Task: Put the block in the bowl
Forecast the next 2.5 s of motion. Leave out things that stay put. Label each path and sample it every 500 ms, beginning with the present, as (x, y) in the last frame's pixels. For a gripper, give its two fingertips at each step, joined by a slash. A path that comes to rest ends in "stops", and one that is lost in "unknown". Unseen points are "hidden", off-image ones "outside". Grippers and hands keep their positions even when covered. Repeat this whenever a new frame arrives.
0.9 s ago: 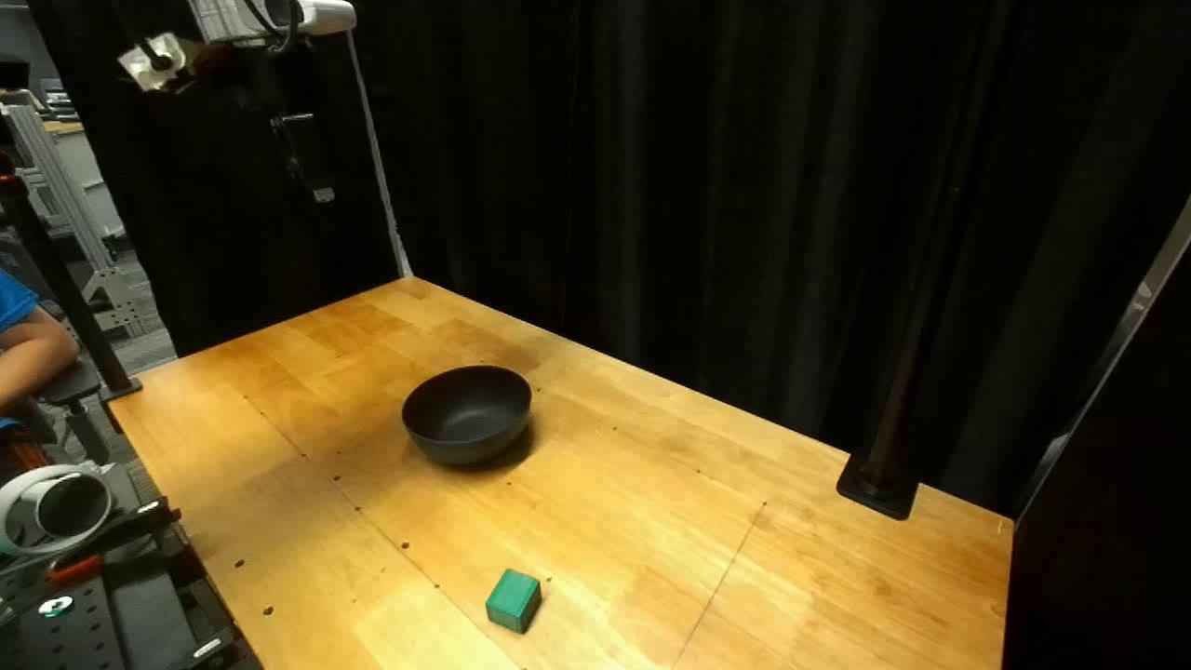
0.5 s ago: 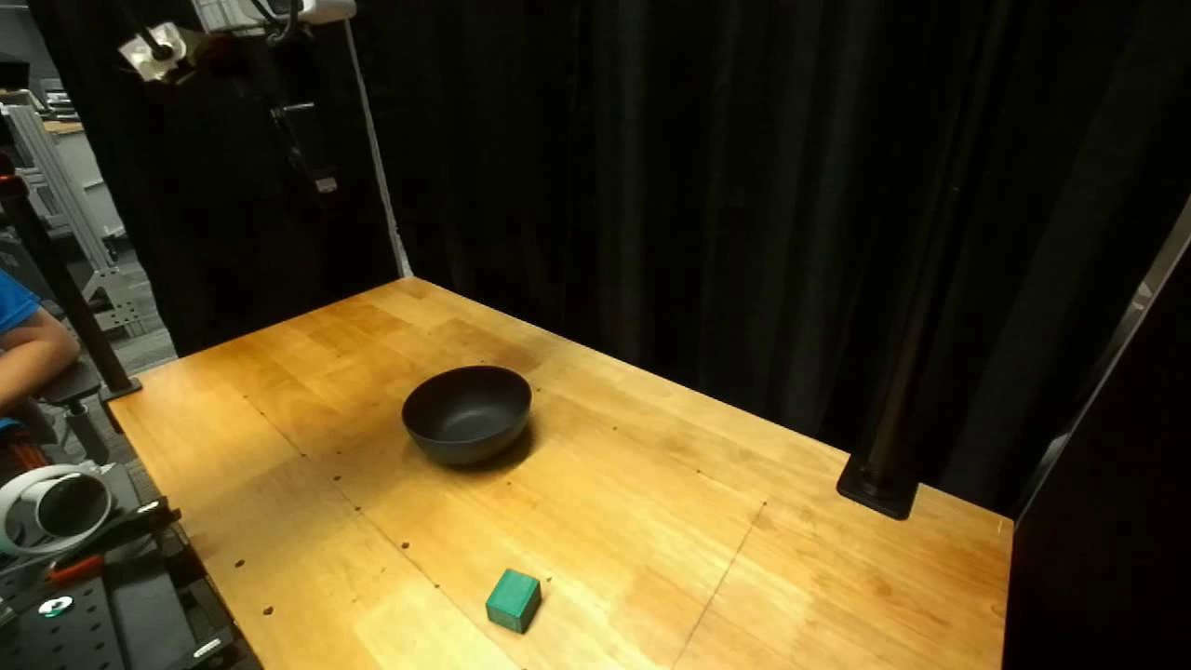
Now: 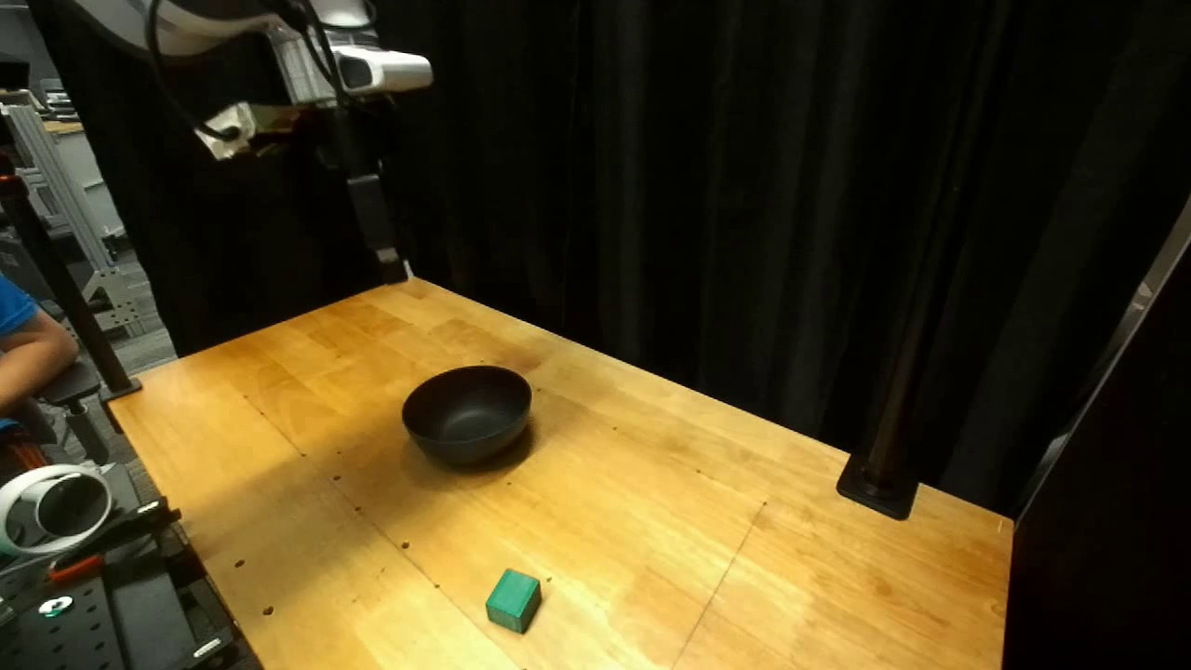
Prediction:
green block: (514, 601) (514, 601) (514, 601) (520, 564) (528, 520) (534, 486)
robot gripper: (396, 283)/(385, 244) (463, 463)/(488, 410) (483, 566)/(524, 499) (498, 556)/(533, 499) (512, 529)/(539, 486) (523, 508)/(543, 476)

